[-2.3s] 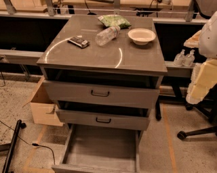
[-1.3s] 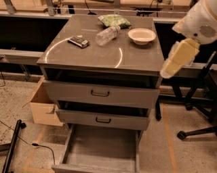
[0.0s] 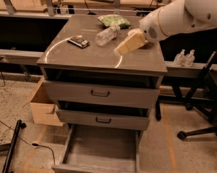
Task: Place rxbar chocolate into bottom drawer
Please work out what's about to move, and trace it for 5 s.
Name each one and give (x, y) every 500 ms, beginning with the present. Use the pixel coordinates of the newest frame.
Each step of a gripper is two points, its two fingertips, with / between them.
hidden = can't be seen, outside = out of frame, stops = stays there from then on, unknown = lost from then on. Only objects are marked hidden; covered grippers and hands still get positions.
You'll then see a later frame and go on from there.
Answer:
robot gripper with yellow fingers: (116, 52)/(120, 47) (109, 53)/(113, 47) (102, 53)/(107, 47) (95, 54)/(100, 48) (86, 55)/(92, 49) (81, 55)/(87, 49) (77, 53)/(83, 48) (74, 53)/(80, 46) (73, 51)/(79, 45) (74, 50)/(80, 43) (72, 48)/(79, 41)

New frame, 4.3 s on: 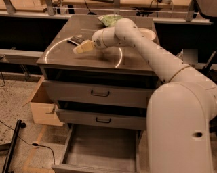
dark chocolate rxbar: (78, 42) (78, 42) (78, 42) (78, 42) (77, 42) (77, 42) (78, 43) (79, 41) (81, 32) (83, 31) (81, 34)
robot gripper with yellow fingers: (74, 51)/(81, 44) (72, 49)/(79, 41) (73, 47)/(80, 39) (74, 45)/(80, 39) (75, 44)/(80, 40) (75, 44)/(80, 40) (76, 45)/(81, 40) (78, 44)/(84, 38) (81, 37)/(88, 30) (83, 36)/(90, 28) (81, 40)/(88, 31)

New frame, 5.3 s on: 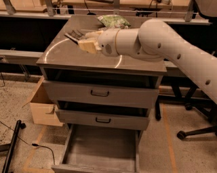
dark chocolate rxbar: (78, 39) (71, 63) (73, 80) (80, 94) (86, 107) (94, 119) (97, 131) (98, 133) (101, 139) (103, 142) (104, 145)
robot gripper with yellow fingers: (79, 44)/(86, 35) (72, 69)/(79, 59) (74, 86)/(81, 76) (80, 100)/(86, 89) (85, 113)/(92, 102) (94, 125)/(98, 113) (98, 136)/(100, 125) (99, 138)/(101, 127) (103, 144)/(103, 133) (104, 146)/(104, 135) (105, 149)/(105, 139)

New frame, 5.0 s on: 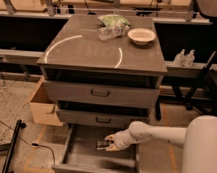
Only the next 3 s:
dark chocolate rxbar: (104, 145) (103, 149) (102, 153) (101, 153) (101, 155) (103, 159) (103, 160)
robot gripper with yellow fingers: (105, 149)/(105, 139) (105, 154)/(104, 144) (104, 157)/(103, 147) (103, 158)/(103, 148) (102, 159)/(102, 149) (102, 163)/(103, 150) (104, 168)/(106, 143)

